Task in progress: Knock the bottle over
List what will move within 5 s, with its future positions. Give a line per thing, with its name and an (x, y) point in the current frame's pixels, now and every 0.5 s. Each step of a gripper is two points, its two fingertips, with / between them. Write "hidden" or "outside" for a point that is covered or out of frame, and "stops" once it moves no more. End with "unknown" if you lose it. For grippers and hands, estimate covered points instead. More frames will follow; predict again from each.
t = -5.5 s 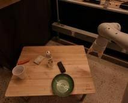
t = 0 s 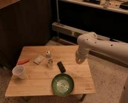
robot's right gripper: (78, 62)/(79, 62) (75, 62)/(76, 62) (73, 61)/(74, 62) (71, 61)/(72, 61) (70, 62)/(70, 62) (65, 62)/(66, 62) (62, 61)/(63, 61) (60, 60)/(61, 60) (59, 59)/(60, 59) (57, 58)/(58, 58) (54, 58)/(54, 58)

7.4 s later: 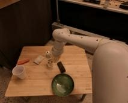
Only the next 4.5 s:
robot's right gripper: (54, 61)/(55, 61) (55, 58)/(56, 58) (55, 56)/(56, 55) (54, 53)/(55, 53) (52, 53)/(54, 52) (50, 53)/(51, 53) (51, 55)/(51, 54) (52, 56)/(53, 55) (48, 53)/(49, 53) (46, 53)/(47, 53)

